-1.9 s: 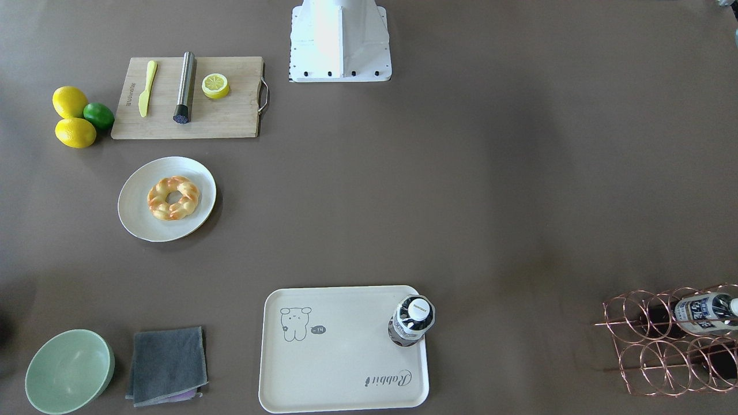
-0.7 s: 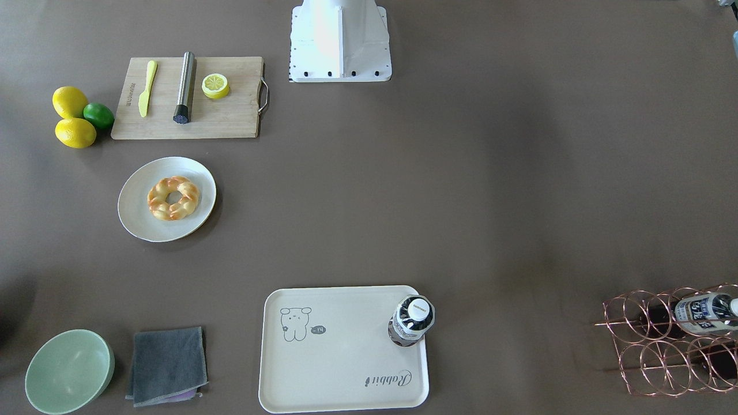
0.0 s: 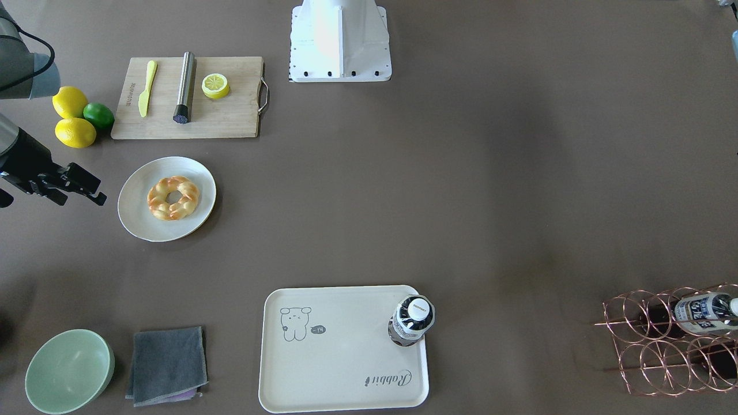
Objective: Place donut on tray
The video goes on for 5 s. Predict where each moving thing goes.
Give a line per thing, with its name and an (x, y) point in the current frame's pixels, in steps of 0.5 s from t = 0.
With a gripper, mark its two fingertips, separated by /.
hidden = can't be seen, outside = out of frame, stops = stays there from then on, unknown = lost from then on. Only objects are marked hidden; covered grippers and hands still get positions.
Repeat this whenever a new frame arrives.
white round plate: (167, 198) (167, 198) (167, 198) (168, 197) (170, 192) (159, 187) (143, 184) (158, 209) (196, 257) (250, 299) (300, 339)
golden braided donut: (173, 198) (173, 198) (173, 198) (174, 196) (177, 191) (166, 187) (151, 184) (166, 209) (204, 256) (257, 299) (305, 339)
left gripper: (98, 186)/(104, 201) (114, 180)/(118, 195) (129, 175)/(131, 189) (138, 175)/(139, 186) (134, 183)/(134, 188) (119, 181)/(119, 183) (101, 175)/(100, 177) (117, 193)/(115, 195) (158, 231)/(156, 232) (215, 268)/(212, 269) (267, 303)/(265, 303)

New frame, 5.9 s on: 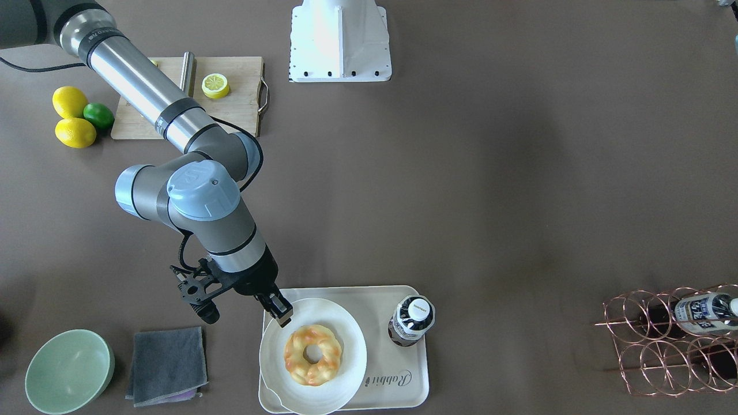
left gripper: (286, 323)/(285, 320) (276, 315)/(277, 313) (266, 307)/(269, 305) (238, 285)/(242, 282) (131, 249)/(138, 240) (67, 233)/(75, 219) outside outside outside outside outside

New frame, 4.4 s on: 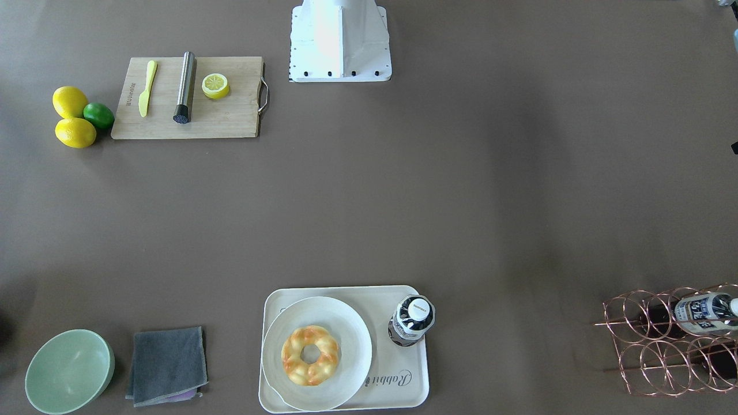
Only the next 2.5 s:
right gripper: (733, 149)/(737, 150) (732, 141)/(736, 141) (731, 136)/(736, 136) stops

